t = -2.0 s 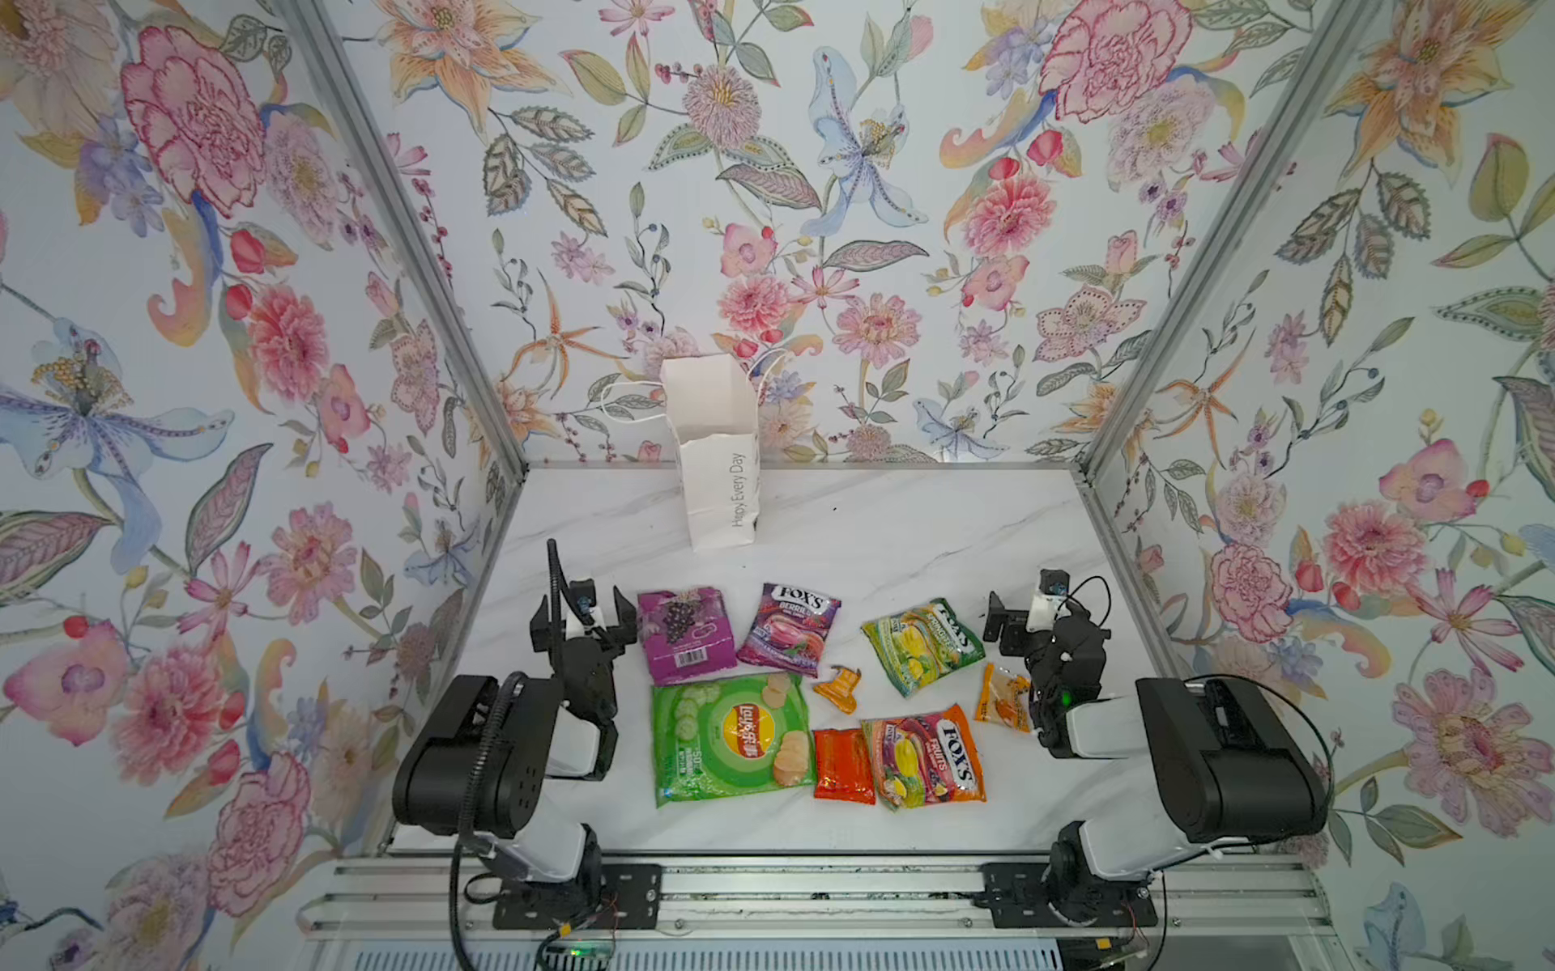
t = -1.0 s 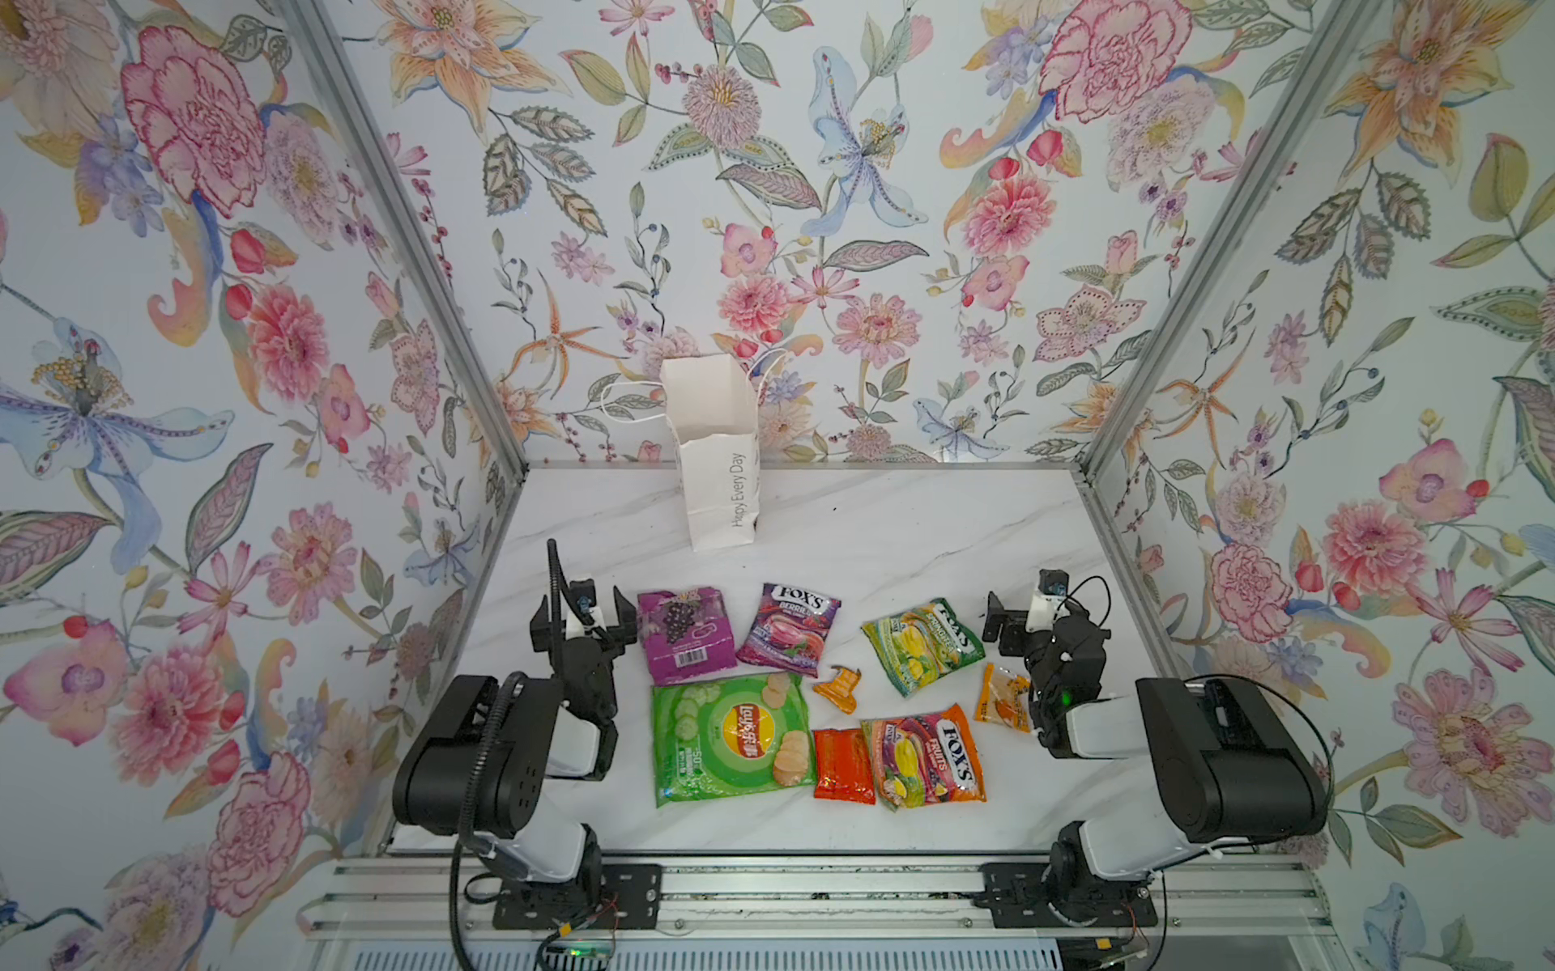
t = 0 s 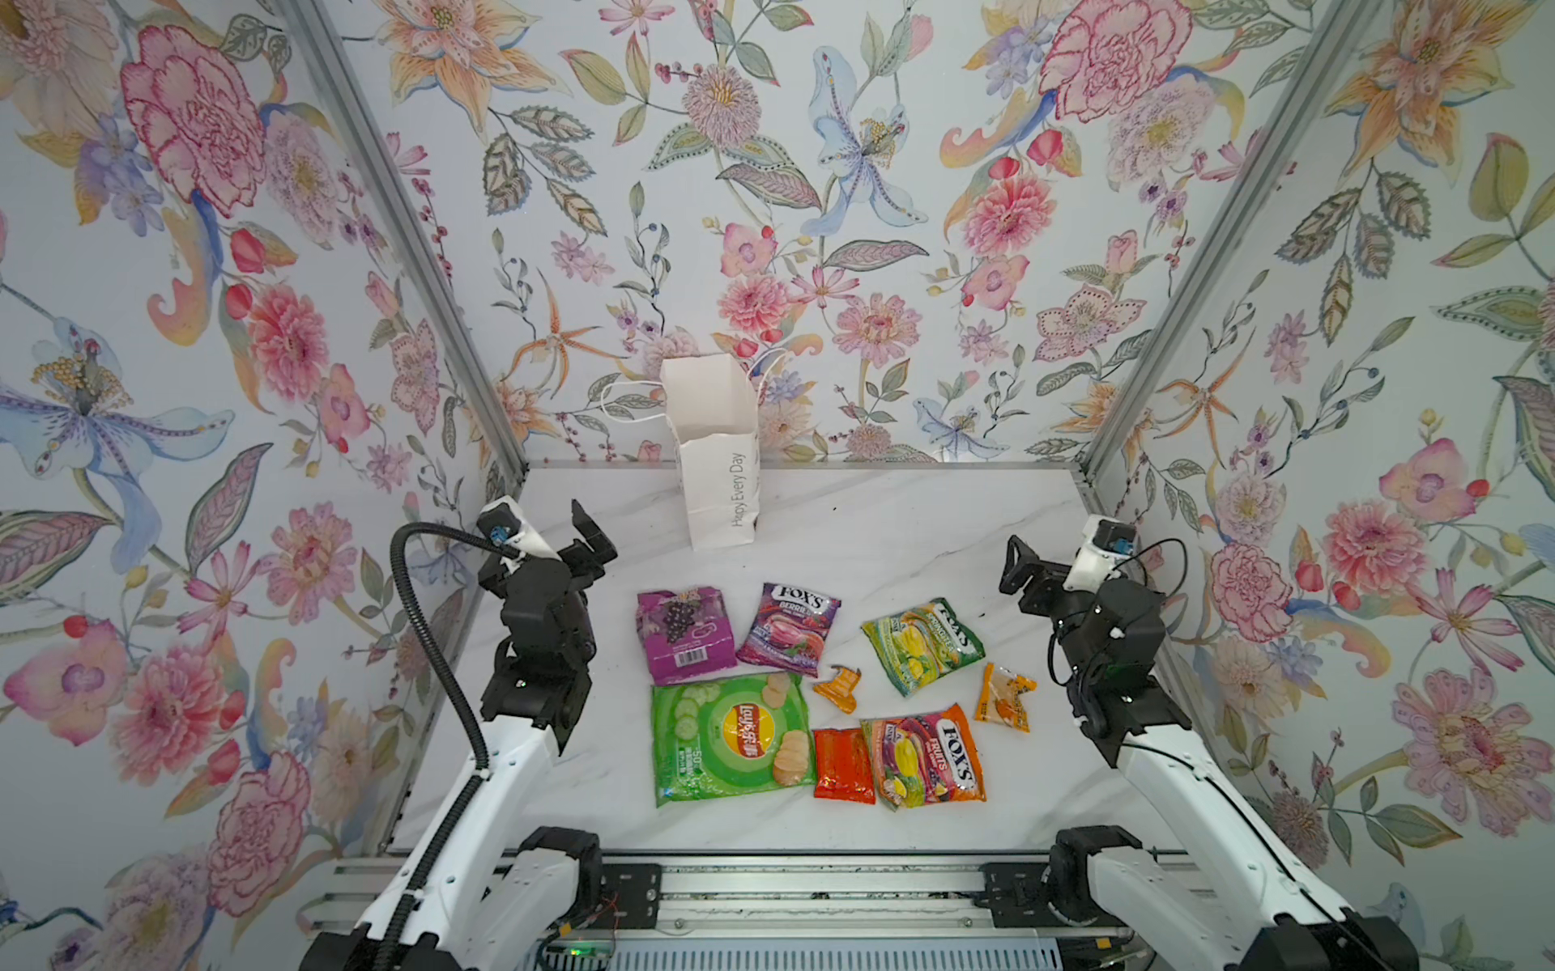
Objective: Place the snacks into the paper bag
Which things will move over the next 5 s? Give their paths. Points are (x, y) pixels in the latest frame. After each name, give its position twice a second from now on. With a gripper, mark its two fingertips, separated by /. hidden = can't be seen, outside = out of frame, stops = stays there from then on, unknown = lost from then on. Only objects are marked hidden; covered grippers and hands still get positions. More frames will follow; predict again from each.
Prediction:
robot's left gripper: (518, 540)/(577, 502) (641, 508)/(698, 494) (668, 410)/(718, 378) (656, 413)/(695, 381) (663, 456)/(698, 425) (672, 437)/(702, 406) (679, 427)/(692, 415) (668, 437)/(673, 431) (657, 434)/(683, 408) (661, 430)/(684, 400) (674, 410)/(688, 392)
robot's right gripper: (1013, 541)/(1077, 553) (982, 586)/(1037, 597) (958, 601)/(1018, 605) (958, 607)/(1019, 611) (954, 611)/(1014, 615) (944, 624)/(1001, 626) (939, 627)/(997, 628) (938, 630)/(996, 631) stops

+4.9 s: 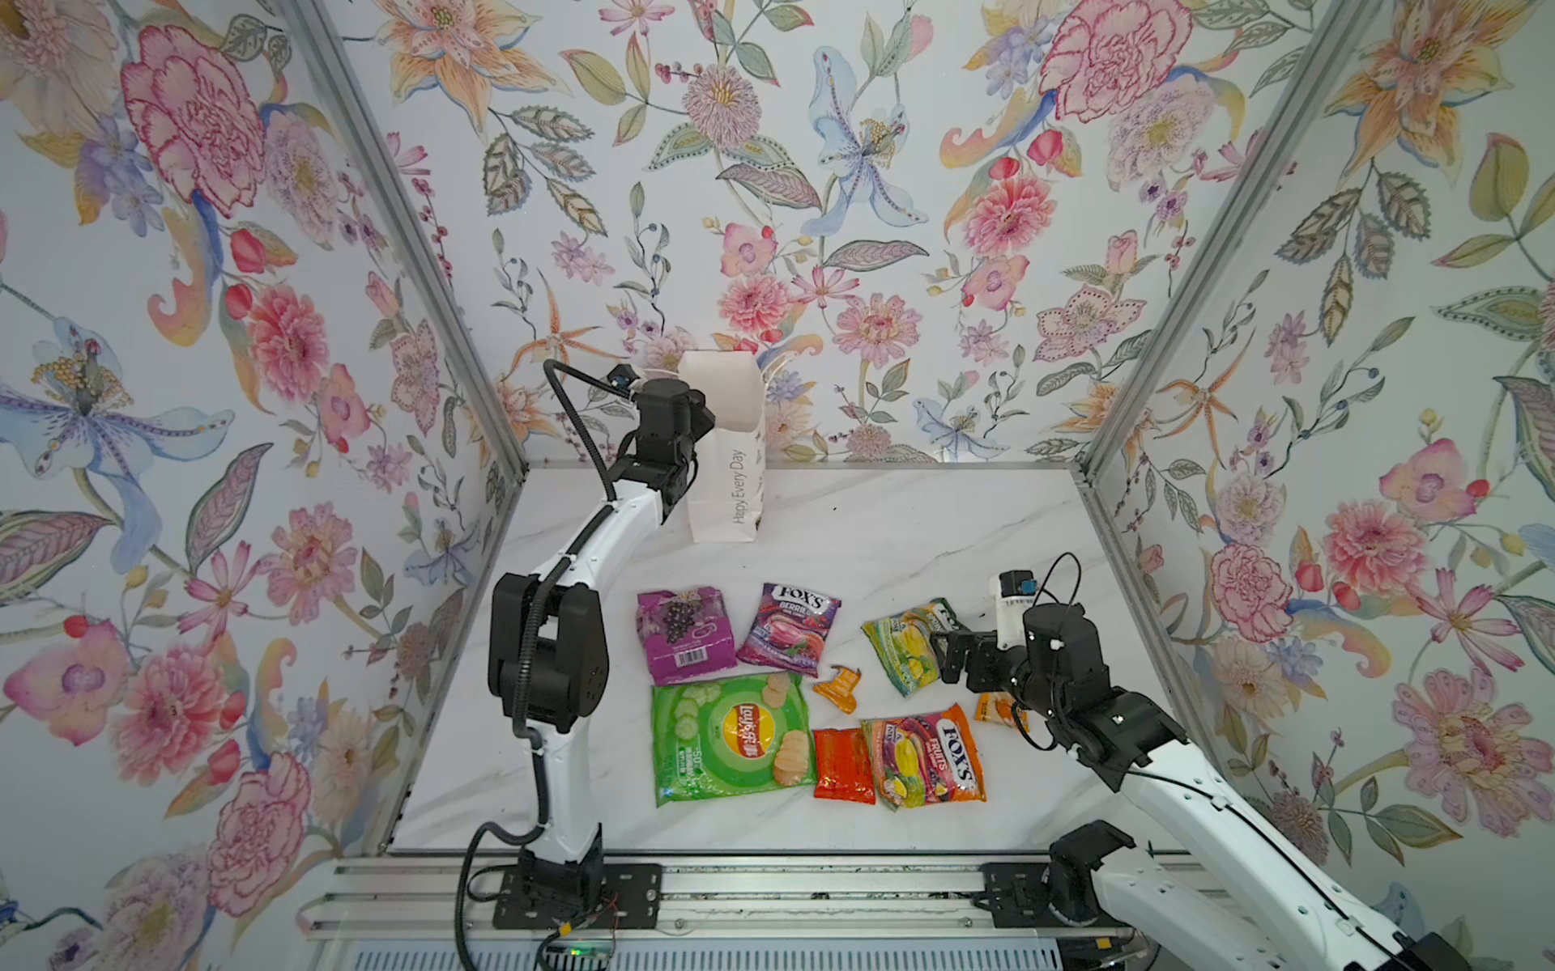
white paper bag: (724, 444) (725, 444) (726, 444) (726, 445) (724, 447) (693, 461) (631, 464) (594, 489) (563, 543) (563, 577) (568, 590)
robot's left gripper: (673, 414)/(691, 391) (679, 410)/(683, 405) (680, 408)/(680, 408) (673, 418)/(685, 405) (679, 414)/(679, 414) (651, 436)/(651, 436) (583, 465)/(583, 465) (544, 492)/(544, 492) (508, 532)/(508, 532) (522, 573)/(522, 573) (522, 581)/(522, 581)
robot's right gripper: (932, 638)/(990, 636) (932, 638)/(990, 637) (932, 640)/(990, 639) (934, 640)/(993, 639) (933, 640)/(992, 640) (927, 640)/(986, 639) (902, 648)/(960, 644) (811, 696)/(867, 686) (760, 719)/(816, 712) (745, 714)/(793, 709) (767, 714)/(772, 713)

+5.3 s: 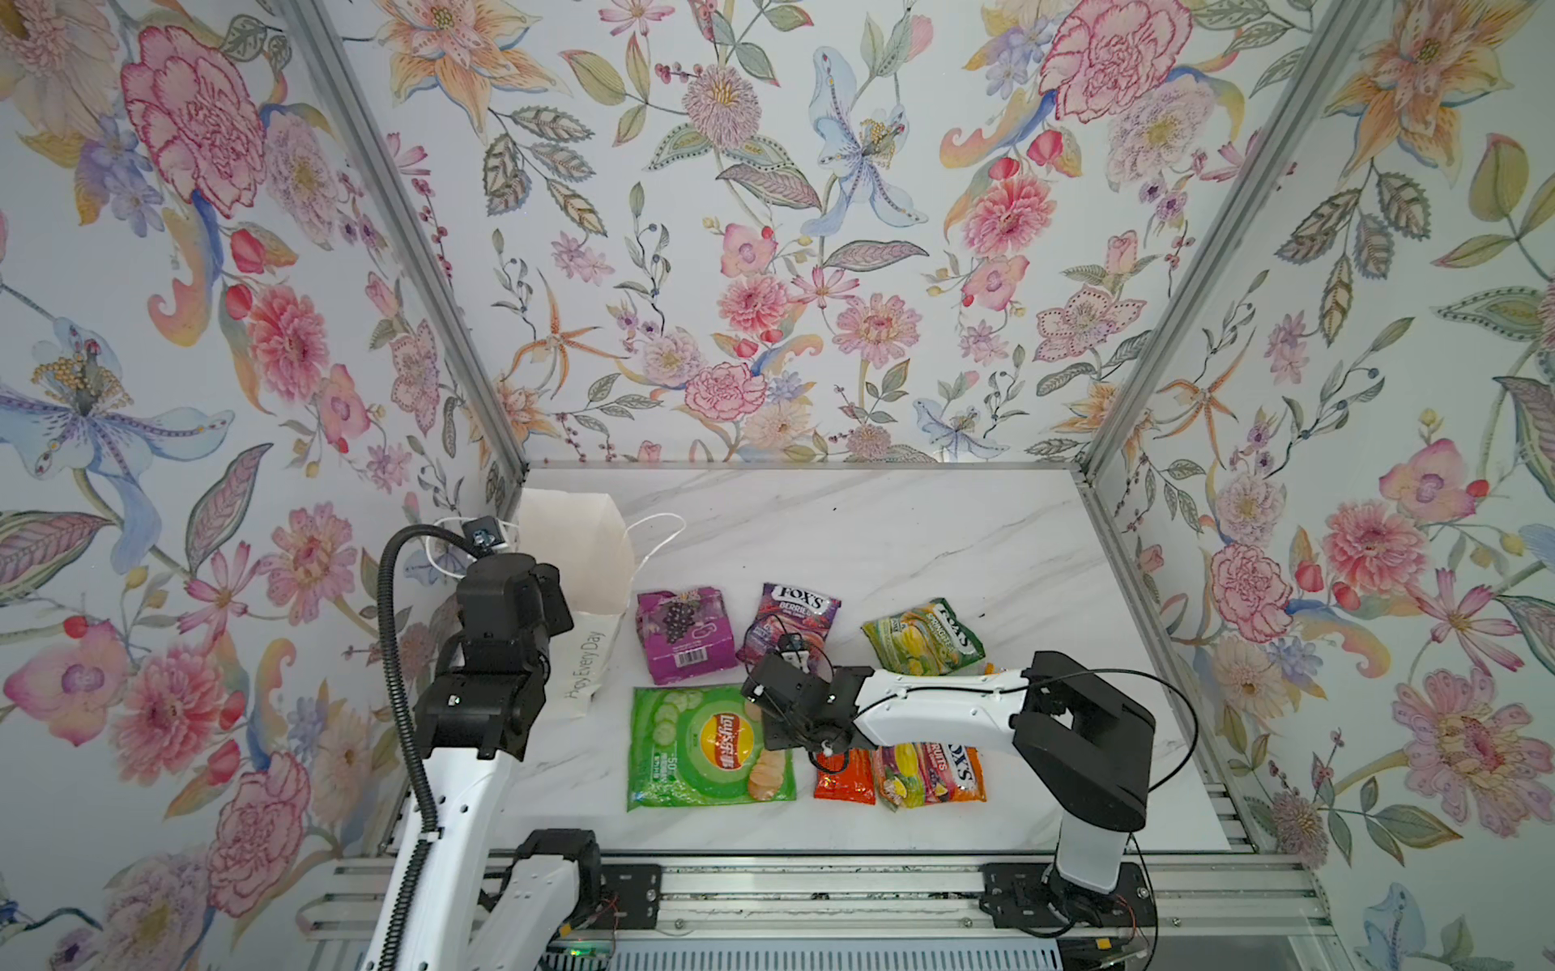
white paper bag: (571, 597) (580, 594) (586, 592) (589, 590) (601, 586) (614, 585) (622, 585) (627, 585) stops
green Lay's chip bag: (712, 745) (752, 750) (780, 757) (779, 756) (783, 752) (820, 705) (804, 621) (769, 533) (706, 503) (679, 524) (664, 528)
robot's left gripper: (526, 580)/(526, 580) (536, 576)/(536, 576) (543, 572)/(543, 572) (549, 572)/(549, 572) (561, 572)/(561, 572) (575, 571)/(575, 571) (584, 569)/(584, 569) (592, 568)/(592, 568) stops
robot's right gripper: (782, 720)/(783, 720) (826, 725)/(827, 725) (831, 739)/(875, 741) (811, 734)/(851, 732) (829, 718)/(831, 718) (833, 669)/(834, 669) (843, 568)/(844, 568) (788, 449)/(789, 449) (685, 458)/(686, 458) (645, 505)/(646, 505) (641, 488)/(642, 489)

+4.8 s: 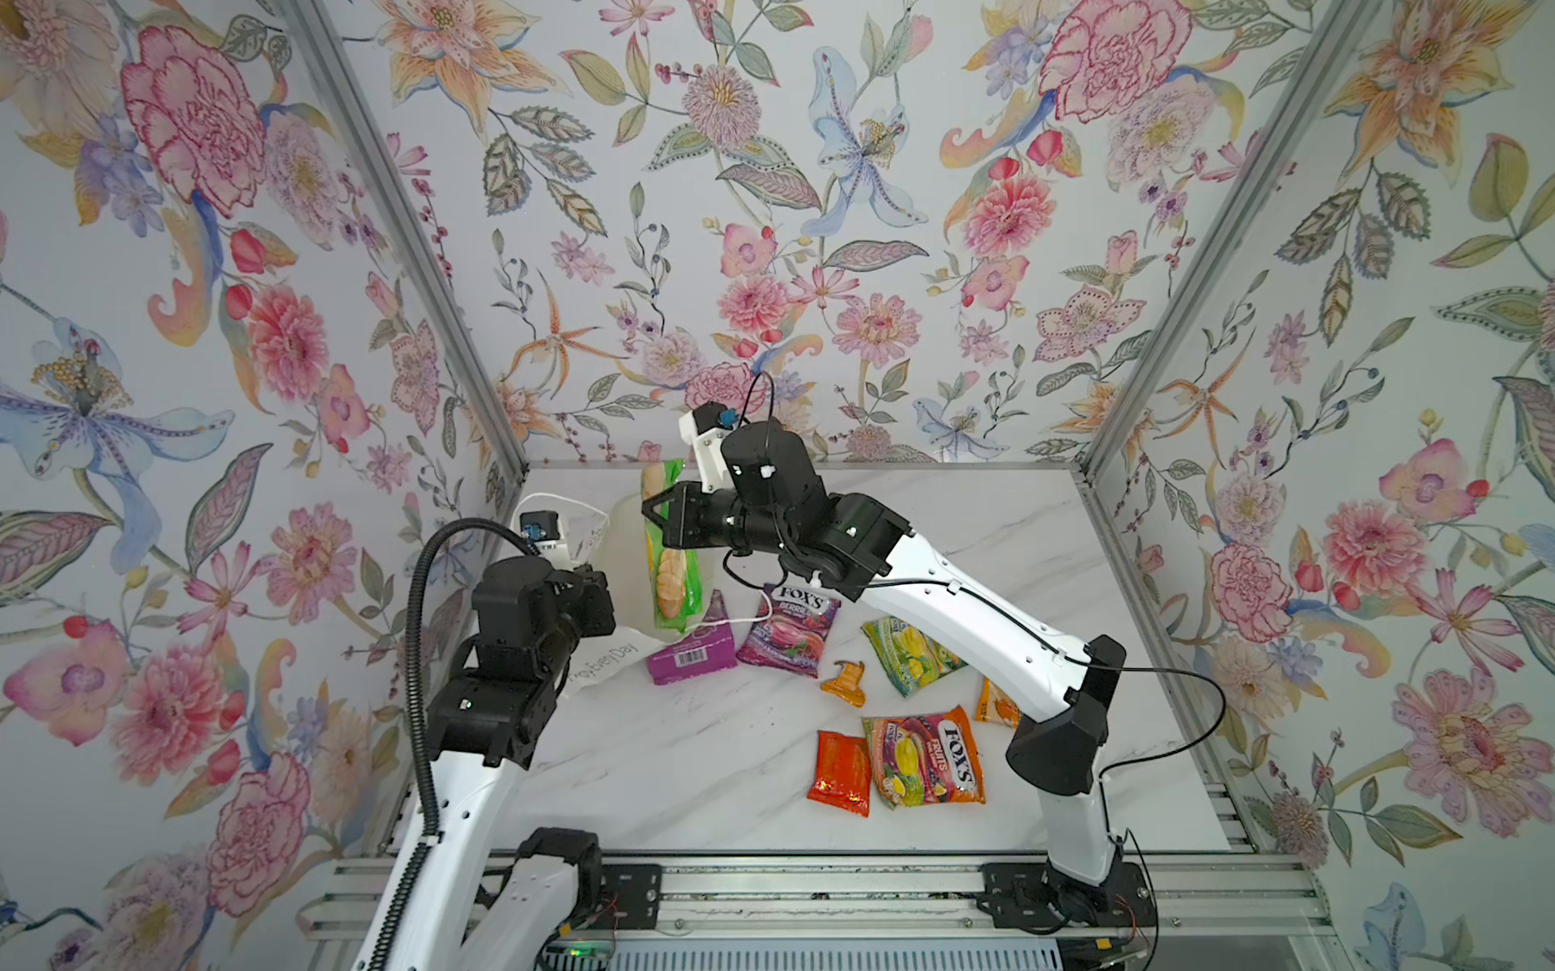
white paper bag: (634, 583) (633, 582) (631, 577) (631, 561) (635, 570) (639, 573) (639, 573) (637, 574) (632, 578) (618, 581) (601, 585)
green Lay's chip bag: (671, 536) (655, 532) (642, 553) (658, 562) (657, 566) (660, 578) (652, 579) (646, 581) (645, 584) (633, 583) (616, 581)
robot's left gripper: (597, 569)/(597, 569) (597, 566)/(597, 566) (597, 561)/(597, 561) (595, 554)/(595, 554) (606, 560)/(606, 560) (612, 564)/(612, 564) (614, 563)/(614, 563) (611, 566)/(611, 566) (608, 564)/(608, 564) (582, 565)/(582, 565) (555, 583)/(555, 583)
robot's right gripper: (644, 506)/(645, 506) (624, 491)/(625, 491) (609, 520)/(609, 520) (664, 524)/(665, 524) (661, 520)/(662, 520) (656, 547)/(657, 547) (644, 545)/(648, 545) (622, 528)/(668, 523) (644, 510)/(698, 501) (749, 546)/(801, 540) (736, 588)/(780, 588)

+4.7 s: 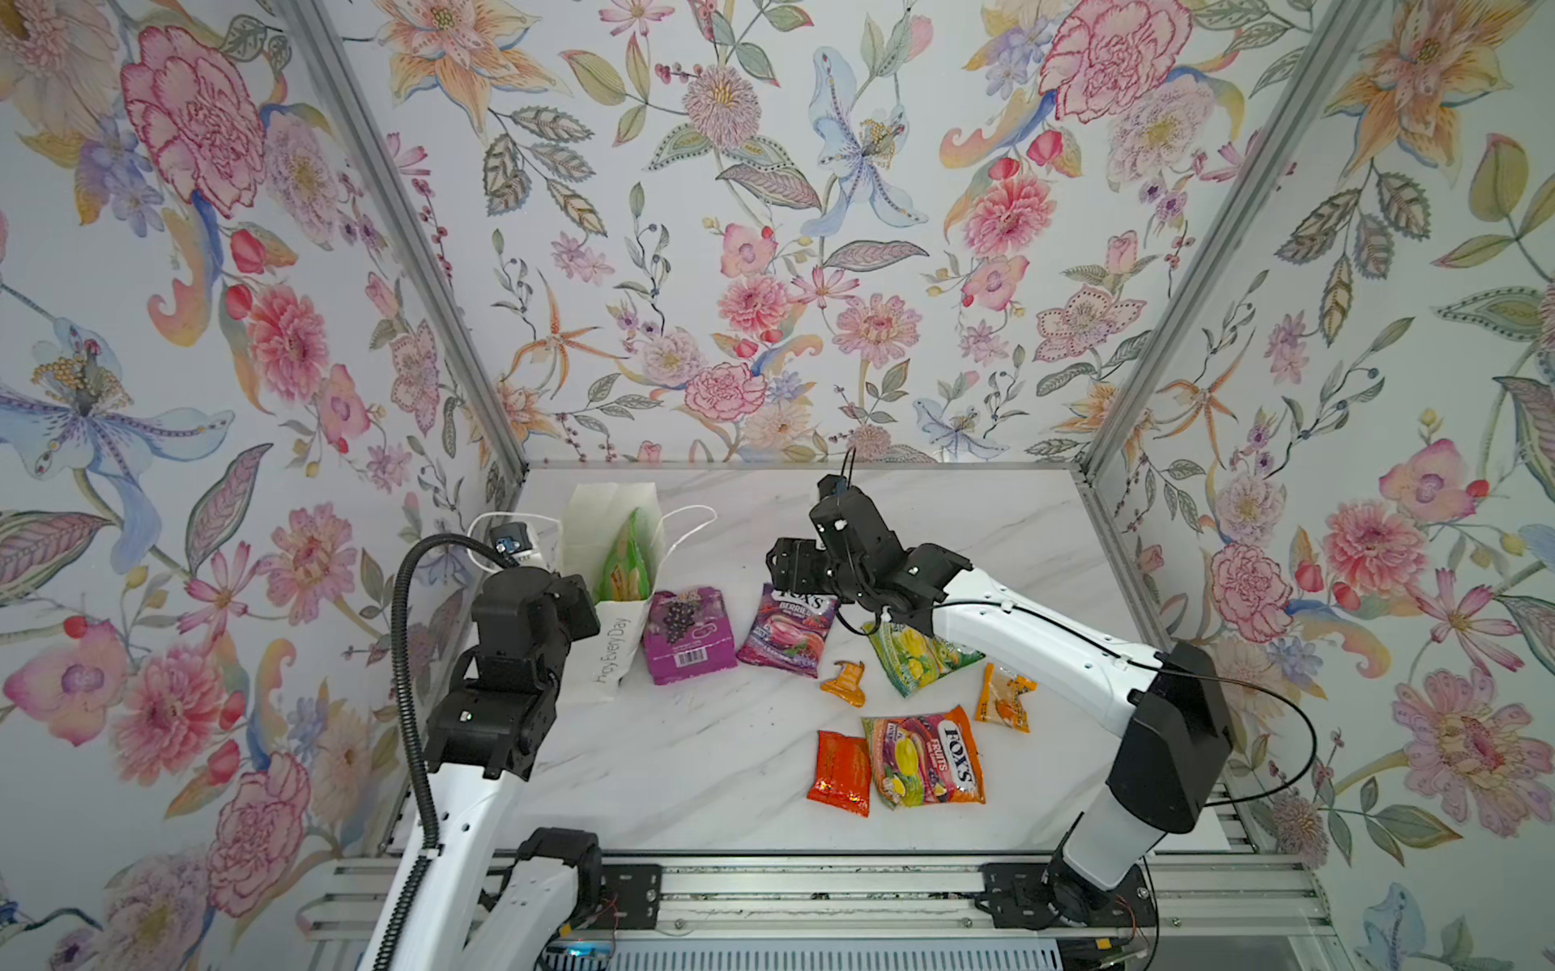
purple grape snack pouch: (685, 631) (685, 631) (685, 631) (685, 633) (683, 640) (670, 689) (663, 719) (662, 721) (664, 724) (678, 728) (707, 728)
robot's right gripper: (767, 559)/(815, 562) (704, 605)/(747, 602) (704, 652)/(742, 645) (712, 664)/(750, 656) (694, 618)/(722, 615) (695, 705)/(719, 700) (692, 665)/(723, 648) (670, 698)/(696, 663) (685, 707)/(693, 697) (714, 714)/(715, 713) (737, 725)/(750, 723)

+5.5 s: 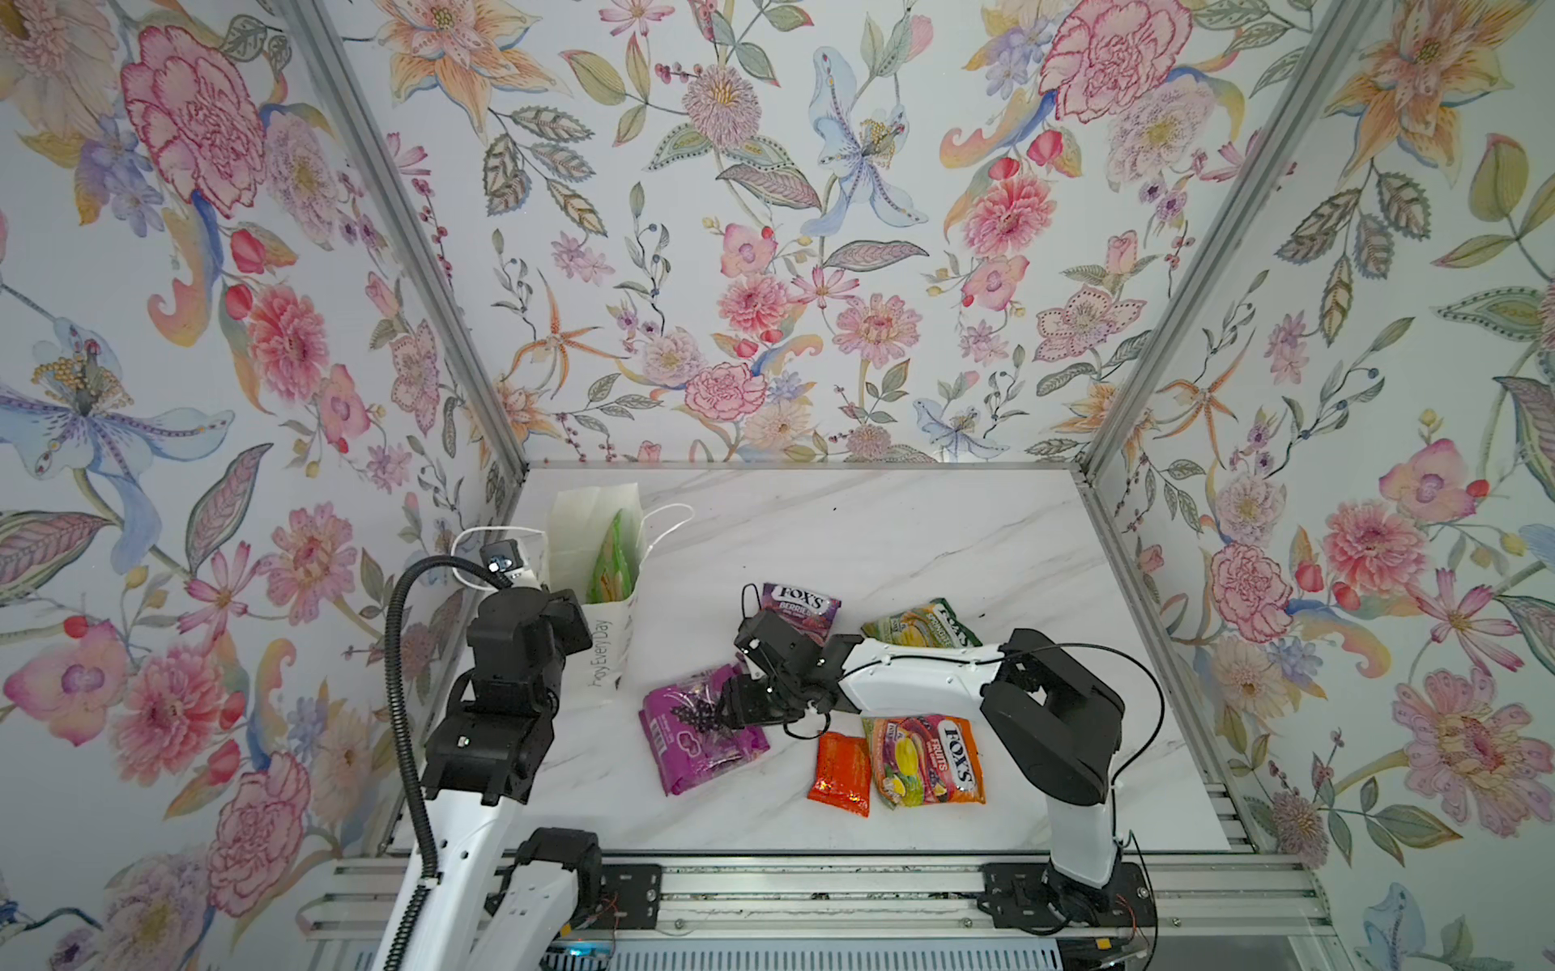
white paper bag: (590, 587) (593, 587) (617, 583) (666, 572) (690, 565) (684, 571) (693, 573) (713, 572) stops
green Lay's chip bag: (607, 583) (610, 580) (631, 586) (686, 580) (721, 561) (709, 566) (720, 568) (734, 577) stops
purple grape snack pouch: (702, 728) (697, 726) (748, 707) (817, 672) (851, 617) (834, 525) (782, 442) (729, 471) (725, 521) (726, 535) (726, 539)
robot's left gripper: (552, 588)/(552, 588) (557, 587)/(557, 587) (573, 569)/(573, 569) (637, 551)/(637, 551) (650, 557)/(650, 557) (647, 565)/(647, 565) (656, 561)/(656, 561) (673, 559)/(673, 559) stops
robot's right gripper: (717, 717)/(750, 714) (728, 711)/(729, 711) (772, 699)/(773, 699) (841, 663)/(842, 663) (869, 609)/(870, 609) (849, 521)/(850, 521) (808, 425)/(810, 425) (740, 463)/(741, 463) (737, 517)/(738, 517) (735, 523)/(737, 523) (724, 527)/(726, 526)

